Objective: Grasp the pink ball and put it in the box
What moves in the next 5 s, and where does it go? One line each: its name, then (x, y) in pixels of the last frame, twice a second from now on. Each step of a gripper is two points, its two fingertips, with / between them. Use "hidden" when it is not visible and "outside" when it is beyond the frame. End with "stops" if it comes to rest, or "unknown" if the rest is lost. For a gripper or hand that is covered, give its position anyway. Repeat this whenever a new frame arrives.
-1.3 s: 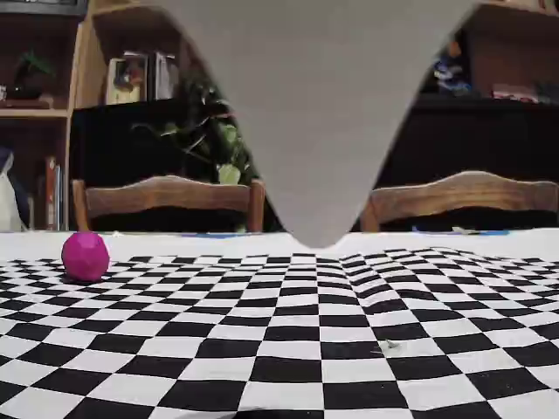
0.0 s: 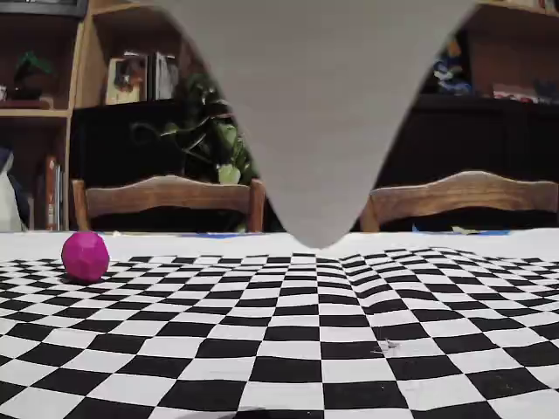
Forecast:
white robot gripper: (314, 238)/(317, 245) (314, 238)/(317, 245) (314, 238)/(317, 245) (314, 238)/(317, 245) (314, 238)/(317, 245) (314, 238)/(317, 245) (314, 238)/(317, 245) (314, 238)/(317, 245) (313, 202)/(316, 209) (310, 112)/(312, 118) (307, 21)/(309, 27)

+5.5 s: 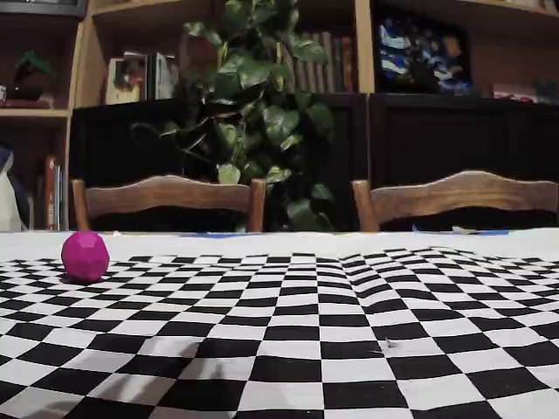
pink faceted ball: (85, 257) (81, 257) (92, 257) (126, 256) (159, 256) (251, 255) (293, 254) stops
white robot gripper: outside outside outside outside outside outside outside outside (161, 54)/(342, 50) (173, 74)/(338, 74) (184, 95)/(335, 97)

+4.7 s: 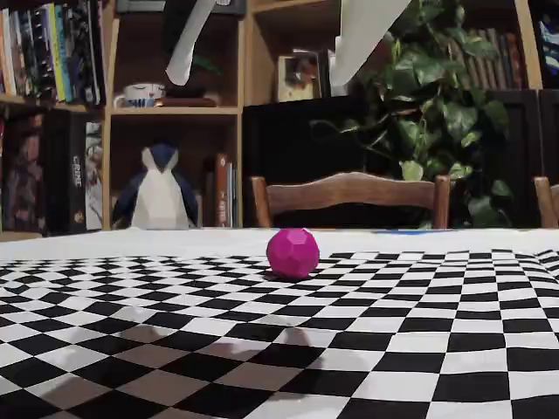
pink faceted ball: (293, 253) (293, 253) (293, 253) (292, 253) (286, 251) (286, 251) (283, 252) (279, 252) stops
white robot gripper: (178, 82)/(337, 84) (188, 103)/(334, 105) (198, 124)/(331, 126) (207, 146)/(328, 149) (214, 174)/(325, 176) (219, 192)/(324, 194) (223, 206)/(323, 208) (225, 216)/(322, 218) (228, 226)/(321, 229) (230, 235)/(320, 236) (231, 238)/(320, 240)

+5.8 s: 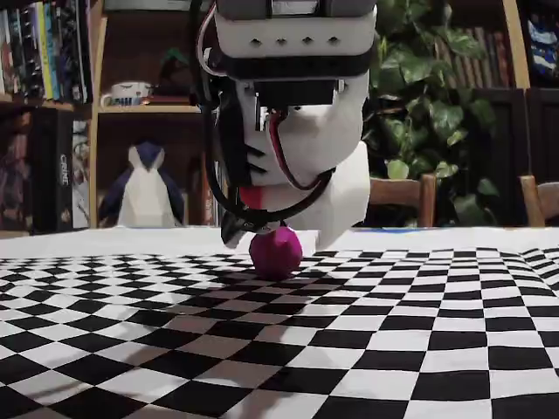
pink faceted ball: (276, 252) (282, 252) (288, 252) (294, 251) (294, 250) (294, 227) (294, 191) (294, 158) (294, 126) (293, 100) (293, 80)
white robot gripper: (232, 247)/(319, 250) (243, 253)/(320, 254) (254, 258)/(321, 259) (265, 264)/(322, 264) (265, 262)/(322, 262) (264, 241)/(322, 241) (264, 208)/(322, 207) (262, 178)/(324, 177) (259, 149)/(325, 147) (258, 126)/(326, 125) (257, 108)/(328, 107)

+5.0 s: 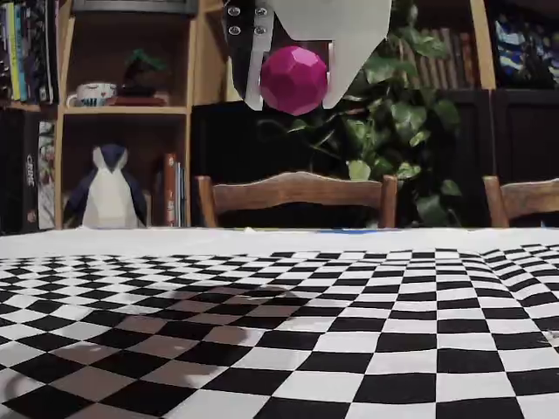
pink faceted ball: (293, 80) (293, 42) (292, 20) (292, 7) (292, 0) stops
white robot gripper: (257, 108)/(328, 107) (254, 73)/(328, 71) (251, 45)/(331, 43) (248, 22)/(335, 21) (245, 9)/(338, 7) (242, 10)/(339, 8) (240, 11)/(340, 9) (238, 13)/(341, 11) (237, 16)/(342, 14) (235, 19)/(343, 17) (235, 12)/(343, 10)

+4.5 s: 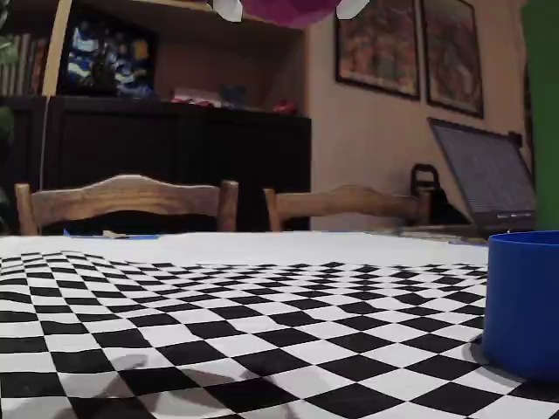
pink faceted ball: (290, 0) (289, 0) (289, 0) (290, 0) (289, 0) (290, 11) (291, 30) (291, 49) (292, 71) (292, 94) (293, 118)
white robot gripper: (235, 19)/(343, 17) (235, 12)/(343, 10) (235, 9)/(344, 7) (234, 11)/(345, 10) (233, 12)/(345, 10) (232, 30)/(346, 28) (231, 60)/(347, 58) (231, 90)/(348, 88) (232, 116)/(347, 114) (235, 138)/(345, 136) (238, 161)/(343, 159)

